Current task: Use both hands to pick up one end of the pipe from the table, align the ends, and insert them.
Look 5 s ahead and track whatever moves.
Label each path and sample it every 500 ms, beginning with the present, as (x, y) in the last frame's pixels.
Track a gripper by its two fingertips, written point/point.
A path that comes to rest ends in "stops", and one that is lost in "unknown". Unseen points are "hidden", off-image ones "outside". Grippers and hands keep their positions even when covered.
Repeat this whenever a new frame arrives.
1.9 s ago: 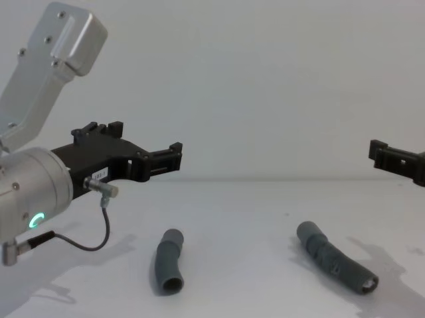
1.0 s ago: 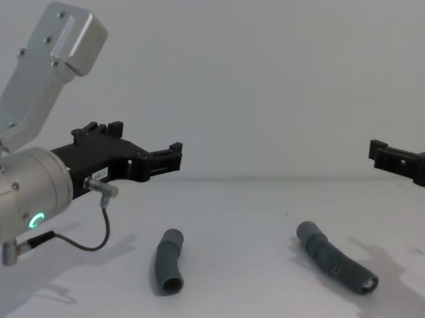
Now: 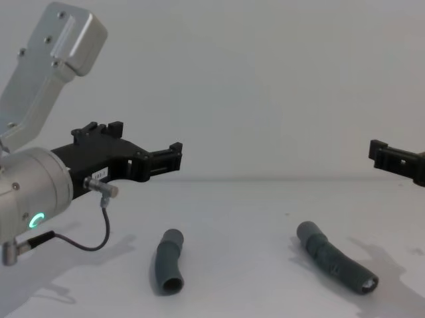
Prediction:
robot's left gripper: (122, 126)/(177, 148) (122, 126)/(177, 148) (123, 128)/(179, 150) (128, 151)/(186, 170) (120, 183)/(181, 198) (123, 201)/(186, 213) (127, 220)/(190, 227) (132, 230)/(195, 237) (136, 245)/(198, 250) (141, 249)/(202, 253) (147, 246)/(208, 250)

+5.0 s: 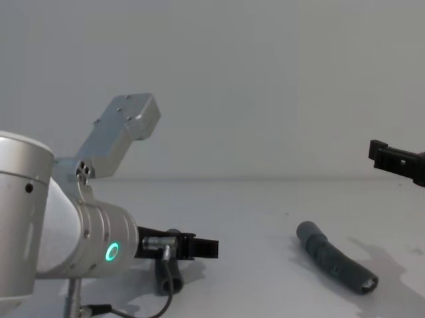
gray hose with white connector: (169, 256) (169, 256) (174, 257) (175, 257) (175, 257) (180, 236) (180, 201) (176, 174) (173, 159) (171, 154) (169, 152)
robot's left gripper: (147, 246)/(208, 250) (151, 247)/(206, 250) (165, 248)/(191, 249) (168, 248)/(188, 249) (168, 248)/(188, 249) (174, 229)/(194, 231) (177, 188)/(195, 192) (177, 159)/(193, 164) (177, 143)/(191, 150) (174, 138)/(188, 145) (173, 137)/(186, 144)
robot's right gripper: (372, 146)/outside (372, 146)/outside (372, 146)/outside (372, 146)/outside (372, 146)/outside (372, 146)/outside (372, 146)/outside (372, 146)/outside (372, 146)/outside (372, 145)/outside (355, 153)/(411, 141)

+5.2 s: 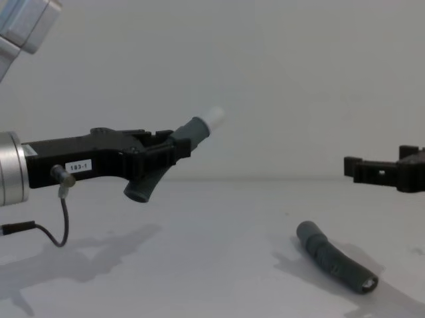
gray hose with open socket: (334, 260) (334, 260) (334, 260) (334, 260) (334, 260) (334, 260) (334, 260) (334, 260) (334, 260) (343, 258) (346, 257)
robot's right gripper: (346, 162)/(400, 148) (334, 192)/(385, 179) (329, 212)/(382, 199) (314, 224)/(368, 210) (307, 234)/(360, 221) (305, 245)/(358, 232) (303, 251)/(356, 239) (305, 256)/(358, 243) (306, 258)/(357, 245) (316, 256)/(345, 248) (327, 254)/(339, 250)

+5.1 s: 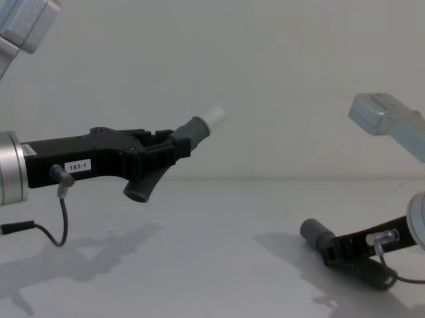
gray hose with white connector: (169, 152) (169, 152) (171, 144) (173, 137) (179, 134) (191, 136) (193, 152) (199, 158) (203, 165) (206, 173) (208, 181)
gray hose with open socket: (346, 257) (346, 257) (362, 241) (377, 225) (383, 213) (384, 202) (388, 191) (397, 189) (401, 187) (404, 185) (406, 183)
robot's left gripper: (173, 137)/(186, 144) (173, 137)/(186, 144) (175, 134)/(187, 142) (178, 122)/(188, 131) (184, 114)/(191, 125) (200, 119)/(203, 132) (203, 137)/(203, 151) (210, 143)/(210, 158) (218, 148)/(217, 162) (217, 163)/(215, 178) (220, 170)/(218, 185)
robot's right gripper: (327, 254)/(339, 250) (327, 254)/(338, 251) (334, 243)/(344, 240) (354, 220)/(364, 215) (368, 212)/(376, 206) (367, 205)/(374, 196) (368, 194)/(373, 184) (379, 192)/(381, 179) (383, 197)/(384, 183) (385, 194)/(385, 180) (388, 189)/(387, 174)

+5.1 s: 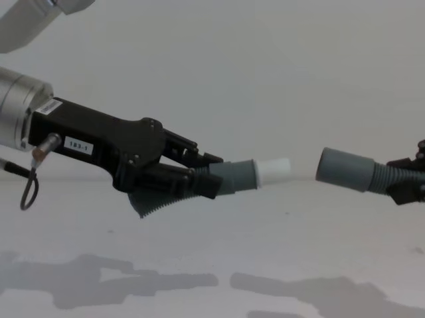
gray hose with white connector: (209, 183) (213, 183) (217, 183) (220, 186) (223, 188) (227, 189) (230, 189) (233, 189) (233, 192) (238, 195) (248, 192)
gray hose with open socket: (406, 183) (405, 191) (404, 198) (407, 199) (409, 200) (411, 201) (411, 203) (411, 205) (411, 202) (410, 192) (408, 184)
robot's left gripper: (221, 170)/(219, 185) (224, 168)/(222, 183) (230, 170)/(227, 185) (233, 172)/(230, 188) (235, 175)/(231, 190) (239, 180)/(235, 196) (244, 180)/(240, 196) (246, 176)/(242, 192) (247, 181)/(241, 197) (249, 184)/(243, 200) (260, 180)/(254, 196)
robot's right gripper: (388, 190)/(387, 175) (386, 200)/(385, 185) (384, 204)/(383, 190) (385, 205)/(384, 190) (391, 208)/(388, 193) (394, 206)/(391, 191) (395, 210)/(392, 194) (394, 215)/(391, 199) (391, 211)/(388, 195) (389, 200)/(386, 186) (386, 191)/(383, 177)

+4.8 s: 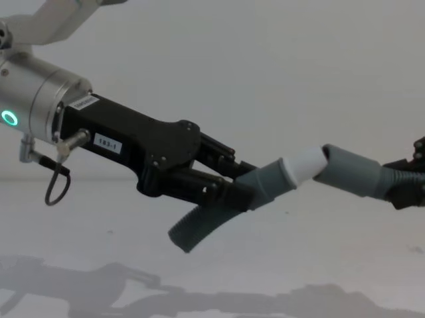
gray hose with white connector: (246, 193) (247, 192) (241, 193) (235, 196) (234, 197) (235, 199) (238, 199) (245, 201) (248, 203) (249, 203) (245, 205)
gray hose with open socket: (408, 185) (408, 181) (409, 179) (411, 185) (411, 192) (411, 194) (414, 199) (418, 200) (418, 198) (416, 195) (413, 199)
robot's left gripper: (258, 182)/(253, 198) (262, 179)/(257, 195) (252, 182)/(248, 199) (246, 183)/(241, 200) (246, 185)/(240, 203) (248, 188)/(241, 207) (250, 187)/(244, 206) (256, 190)/(250, 209) (262, 193)/(256, 212) (261, 194)/(256, 213) (258, 194)/(252, 212)
robot's right gripper: (386, 194)/(383, 179) (387, 188)/(385, 174) (392, 185)/(389, 171) (396, 192)/(393, 177) (398, 200)/(394, 185) (397, 199)/(394, 185) (403, 208)/(399, 193) (409, 209)/(404, 195) (409, 205)/(405, 190) (405, 204)/(401, 189) (400, 207)/(396, 192)

